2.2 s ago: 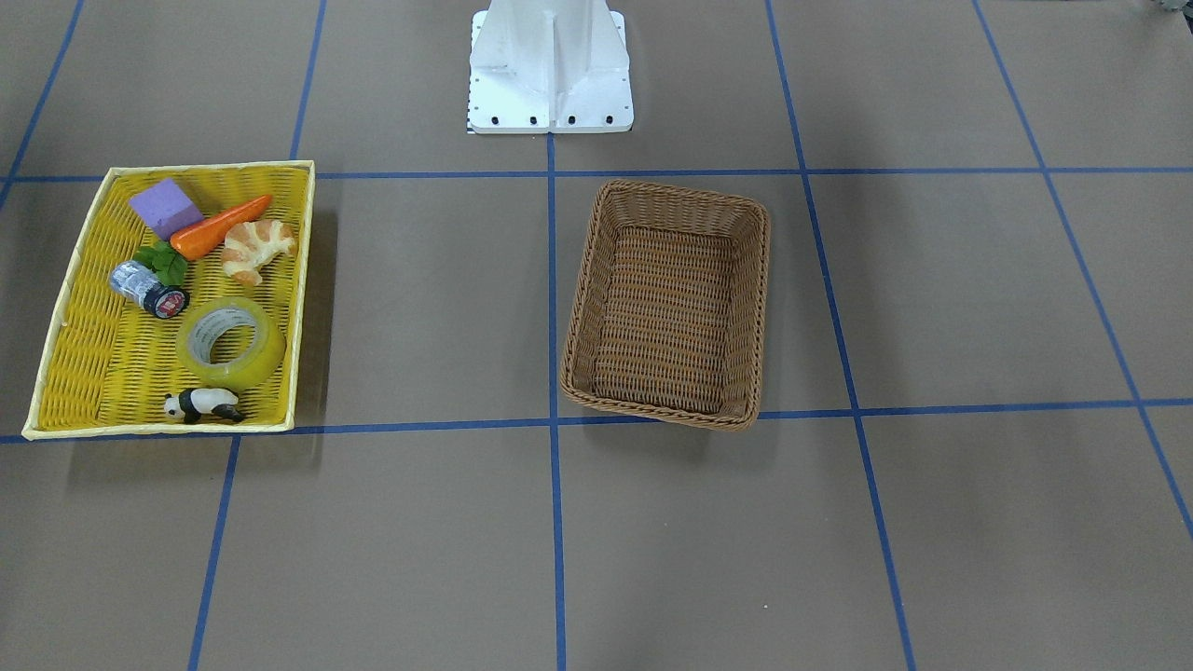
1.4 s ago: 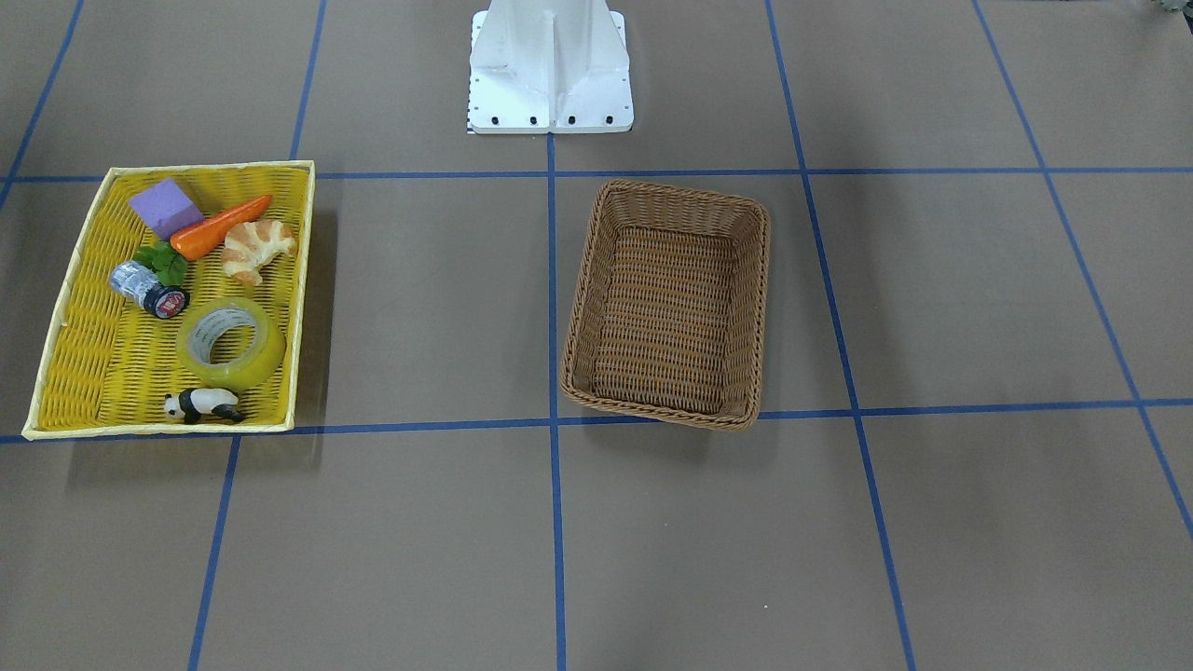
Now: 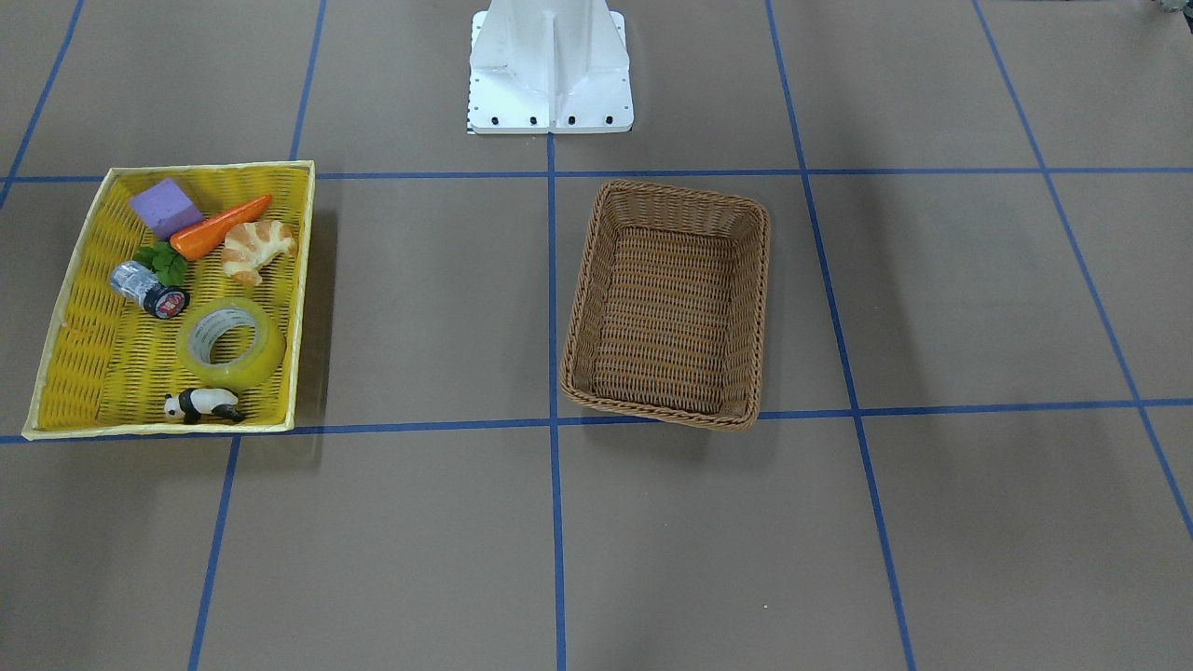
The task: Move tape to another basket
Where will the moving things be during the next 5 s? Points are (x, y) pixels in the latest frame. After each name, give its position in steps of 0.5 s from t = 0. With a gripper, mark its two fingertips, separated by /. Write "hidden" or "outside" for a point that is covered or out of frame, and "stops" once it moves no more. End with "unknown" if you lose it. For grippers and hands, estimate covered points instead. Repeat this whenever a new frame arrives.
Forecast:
yellow tape roll: (231, 341) (231, 341) (231, 341) (230, 340) (223, 333) (216, 326) (208, 301) (224, 271) (300, 216) (393, 154) (479, 95)
robot's left gripper: outside outside outside outside outside outside outside outside outside (1048, 274)/(1063, 258) (888, 213)/(911, 197)
robot's right gripper: outside (163, 315)/(97, 360) (195, 314)/(134, 357) (218, 320)/(160, 360) (221, 331)/(174, 361) (197, 345)/(182, 354) (161, 324)/(145, 334) (191, 286)/(174, 293) (245, 260)/(232, 267) (367, 194)/(357, 201) (475, 109)/(469, 120)

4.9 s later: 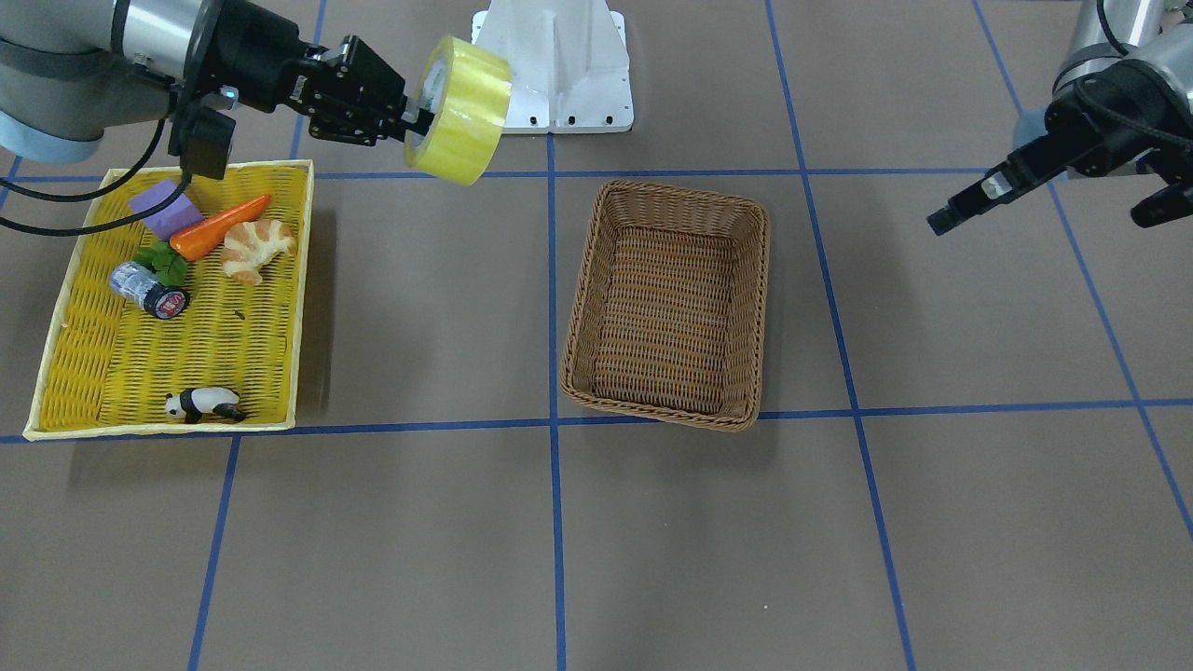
yellow tape roll: (459, 110) (529, 58) (570, 42) (579, 38) (580, 37) (580, 35) (580, 35) (583, 36) (589, 38) stops
robot's left gripper: (931, 230)/(952, 214) (788, 170)/(818, 151) (685, 127)/(711, 102) (637, 84)/(643, 54) (618, 54)/(616, 21) (612, 40)/(609, 3) (605, 34)/outside (595, 31)/(590, 0) (590, 28)/(585, 2) (583, 19)/(580, 6) (582, 13)/(580, 4)
robot's right gripper: (446, 133)/(438, 142) (522, 73)/(517, 85) (565, 55)/(561, 67) (569, 57)/(564, 69) (570, 54)/(565, 66) (571, 54)/(566, 66) (571, 54)/(566, 65) (571, 54)/(566, 66) (571, 53)/(566, 65) (572, 47)/(564, 67) (565, 28)/(547, 78)

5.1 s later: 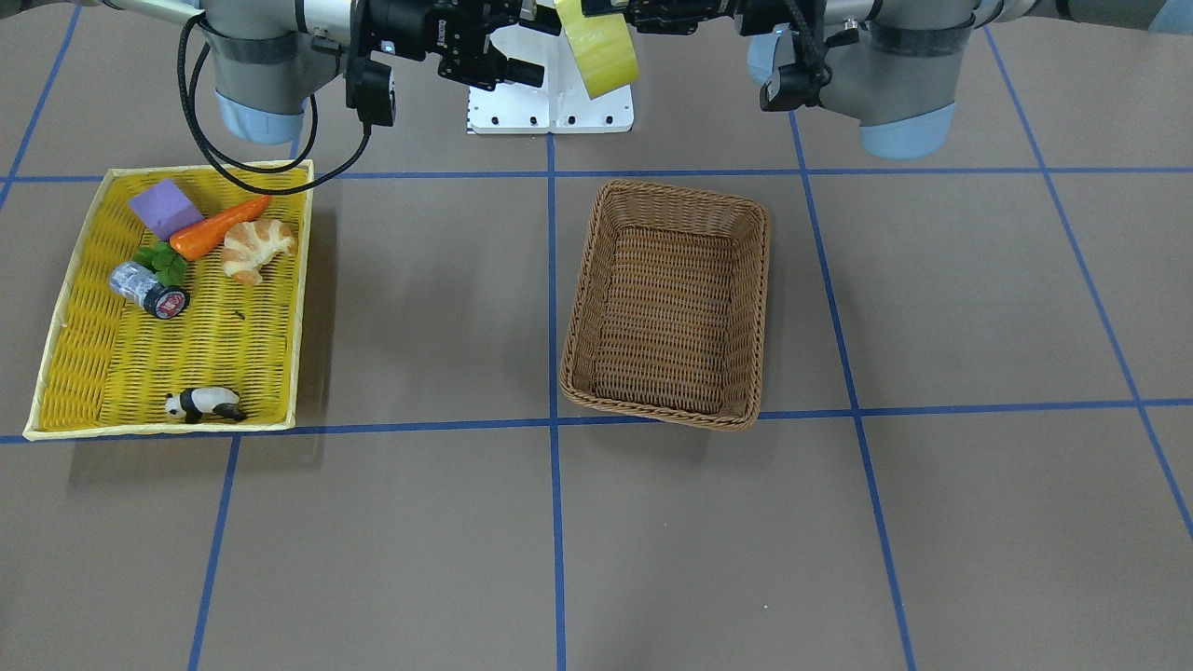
yellow tape roll: (596, 39) (602, 82) (607, 124) (621, 172) (644, 224) (667, 277) (673, 299) (667, 317) stops
robot's left gripper: (582, 13)/(580, 4) (586, 21)/(584, 13) (592, 94)/(589, 89) (608, 177)/(600, 176) (626, 228)/(614, 230) (642, 287)/(629, 291) (652, 312)/(639, 317) (673, 302)/(638, 311) (808, 242)/(734, 246) (1076, 210)/(987, 217) outside/(1173, 222)
robot's right gripper: (563, 30)/(546, 78) (510, 69)/(489, 122) (367, 167)/(330, 214) (218, 282)/(161, 311) (75, 356)/outside (28, 366)/outside (22, 351)/outside (7, 344)/outside outside outside outside

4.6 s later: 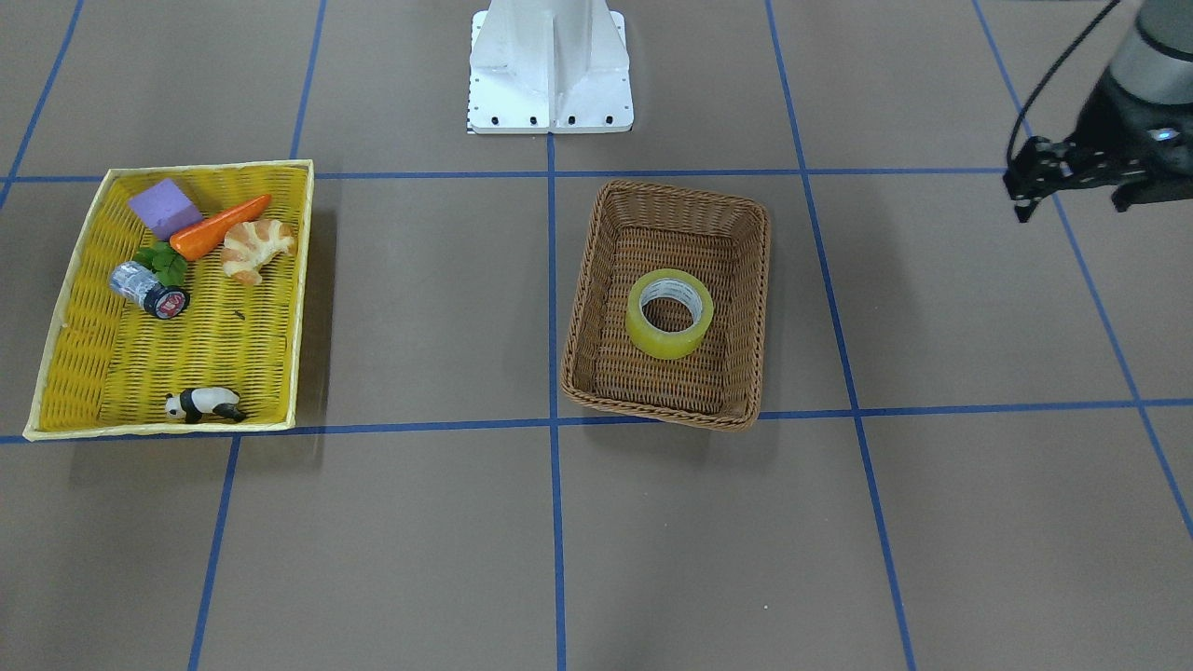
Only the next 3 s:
robot's left gripper: (1114, 208)/(1023, 217) outside outside outside outside stops

